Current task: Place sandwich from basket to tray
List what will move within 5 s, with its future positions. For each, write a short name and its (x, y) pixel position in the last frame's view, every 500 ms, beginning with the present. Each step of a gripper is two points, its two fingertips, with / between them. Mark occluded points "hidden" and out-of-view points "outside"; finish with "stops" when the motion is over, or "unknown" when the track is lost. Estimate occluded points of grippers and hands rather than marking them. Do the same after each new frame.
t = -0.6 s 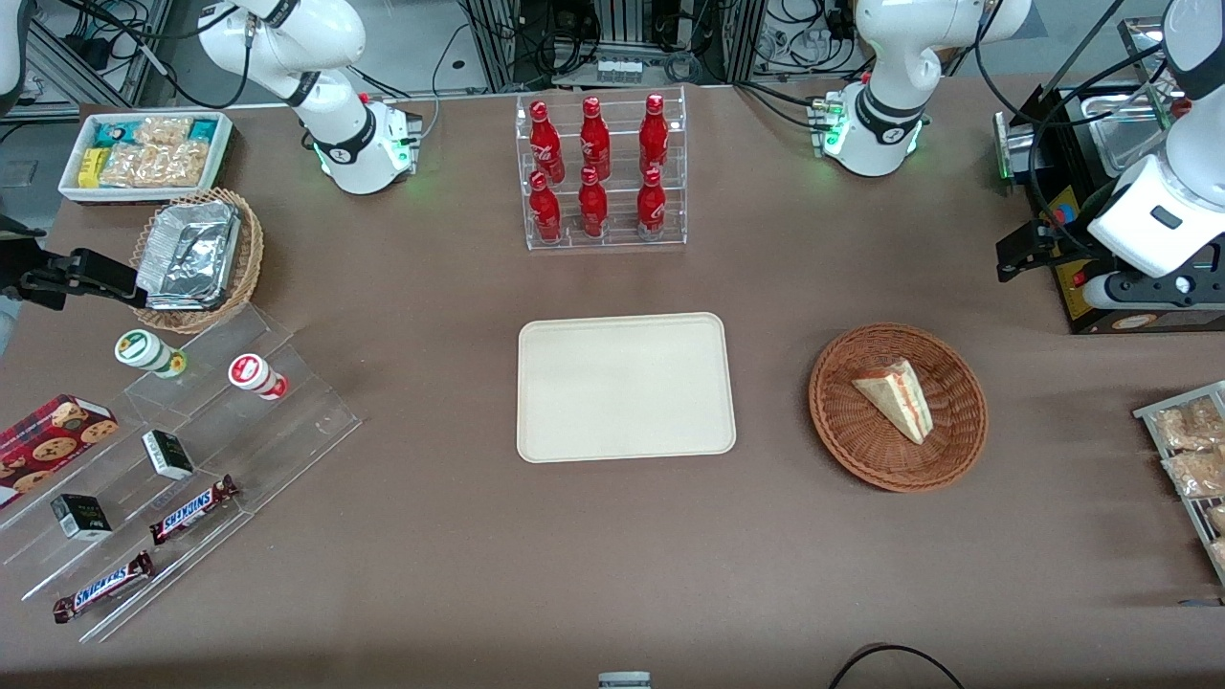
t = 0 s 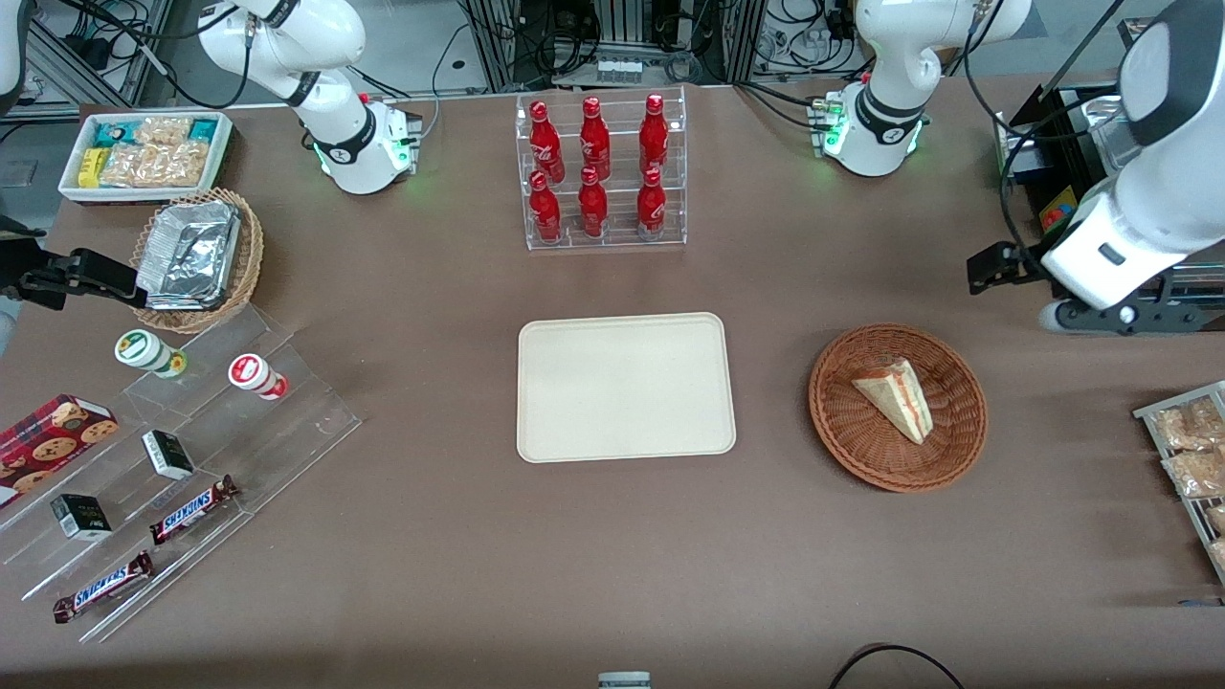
gripper: (975, 287)/(1050, 289) (940, 329)/(1007, 330) (912, 357)/(973, 358) (905, 373)/(958, 359) (900, 392)/(938, 360) (894, 400)/(921, 360) (885, 400)/(912, 361) (882, 399)/(904, 366) (889, 389)/(898, 376) (895, 371)/(902, 365) (796, 363)/(805, 360)

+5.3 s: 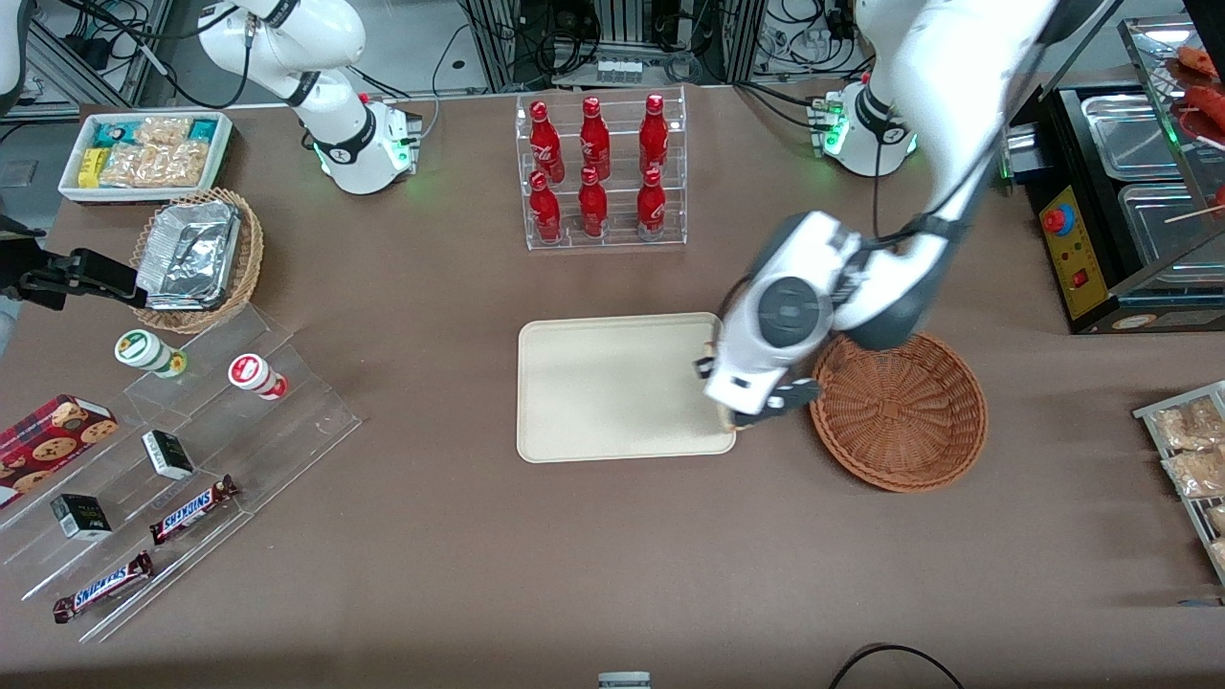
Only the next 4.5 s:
gripper: (725, 366)/(734, 363) (638, 371)/(646, 369) (619, 366)/(627, 364) (619, 367)/(629, 363) (605, 381)/(650, 362) (656, 395)/(710, 367) (747, 409)/(804, 380) (823, 399)/(884, 374) (931, 334)/(1002, 321) (1006, 250)/(1084, 250)

